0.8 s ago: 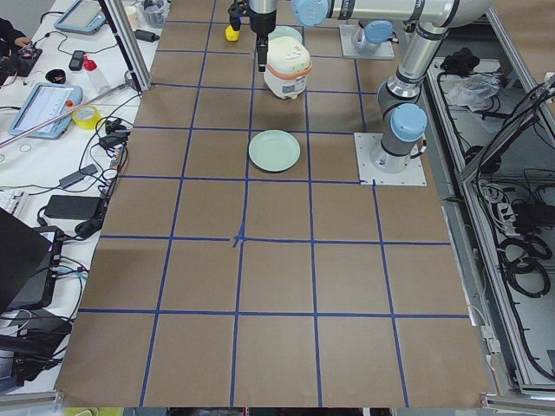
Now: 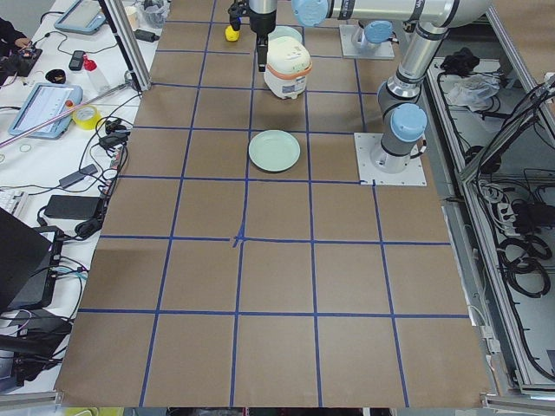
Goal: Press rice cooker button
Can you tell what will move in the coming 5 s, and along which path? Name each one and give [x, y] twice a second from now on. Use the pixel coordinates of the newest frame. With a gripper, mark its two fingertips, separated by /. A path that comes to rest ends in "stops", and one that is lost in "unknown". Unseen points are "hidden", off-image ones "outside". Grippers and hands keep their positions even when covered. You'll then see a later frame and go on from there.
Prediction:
right gripper: [263, 23]/[263, 22] [263, 23]/[263, 22] [264, 23]/[264, 22] [266, 24]/[266, 23] [270, 28]/[270, 26] [275, 31]/[275, 29] [277, 34]/[277, 32] [277, 37]/[277, 35] [277, 40]/[277, 38] [277, 37]/[277, 36] [275, 32]/[275, 30]

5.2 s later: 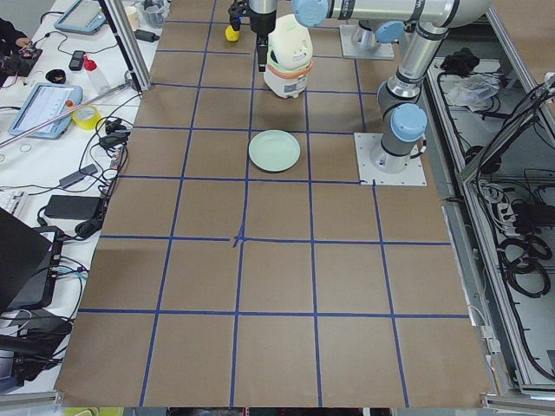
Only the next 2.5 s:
right gripper: [275, 30]/[275, 29] [271, 28]/[271, 26] [268, 26]/[268, 24] stops

